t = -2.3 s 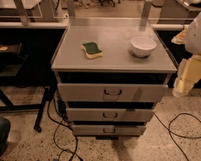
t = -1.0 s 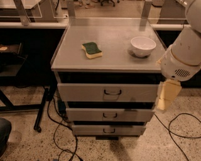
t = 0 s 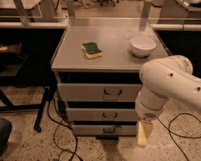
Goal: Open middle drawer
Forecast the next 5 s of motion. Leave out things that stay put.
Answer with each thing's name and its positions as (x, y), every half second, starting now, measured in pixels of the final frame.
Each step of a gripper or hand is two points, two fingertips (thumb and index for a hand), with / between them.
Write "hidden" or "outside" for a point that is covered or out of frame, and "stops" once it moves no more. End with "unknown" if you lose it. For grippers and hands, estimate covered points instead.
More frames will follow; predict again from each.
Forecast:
robot gripper: (140, 147)/(139, 94) (135, 155)/(133, 104) (127, 158)/(125, 109) (120, 160)/(119, 112) (117, 160)/(116, 115) (112, 152)/(112, 113) (110, 151)/(111, 114) (105, 144)/(106, 112) (104, 142)/(105, 111) (111, 142)/(113, 113) (113, 142)/(114, 114)
human hand: outside outside outside outside outside outside outside outside (8, 147)/(0, 151) (6, 143)/(0, 148) (4, 136)/(0, 142)

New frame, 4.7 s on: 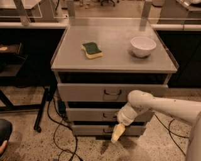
gray drawer with black handle: (110, 101) (110, 101) (110, 101) (110, 101) (110, 101) (110, 101) (110, 101) (110, 103) (110, 104) (110, 108) (110, 111)
robot gripper: (113, 142)/(116, 114) (112, 143)/(114, 114) (111, 143)/(111, 114) (109, 142)/(109, 113) (109, 141)/(109, 113) (112, 141)/(113, 114) (112, 141)/(113, 114) (112, 144)/(113, 116) (111, 147)/(113, 118) (113, 152)/(114, 122) (114, 155)/(115, 125)
human hand: (6, 141)/(0, 147) (3, 133)/(0, 139) (7, 132)/(1, 139) (13, 136)/(2, 143) (16, 140)/(4, 146) (15, 139)/(3, 145) (12, 136)/(1, 142) outside outside outside outside

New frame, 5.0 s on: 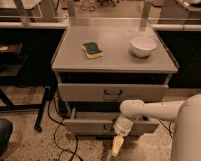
gray drawer with black handle: (110, 111) (110, 110) (110, 110) (110, 110) (110, 110) (110, 110) (110, 111) (111, 114) (111, 116) stops
robot gripper: (114, 155)/(115, 125) (116, 158)/(118, 128) (116, 157)/(118, 127) (115, 155)/(116, 125) (114, 153)/(114, 123) (111, 155)/(112, 125) (109, 156)/(111, 126) (110, 159)/(113, 129) (112, 160)/(114, 132) stops

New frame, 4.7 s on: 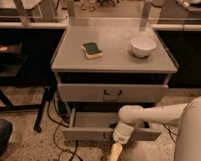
gray drawer with black handle: (110, 117) (110, 117) (110, 115) (110, 113) (110, 111) (110, 111) (110, 111) (110, 112) (111, 119) (111, 125) (111, 126)
robot gripper: (113, 160)/(115, 134) (113, 160)/(115, 133) (111, 158)/(113, 130) (109, 154)/(111, 124) (107, 149)/(108, 119) (105, 147)/(107, 118) (104, 147)/(106, 118) (103, 148)/(105, 119) (107, 154)/(110, 126) (111, 160)/(115, 133) (112, 160)/(116, 134)

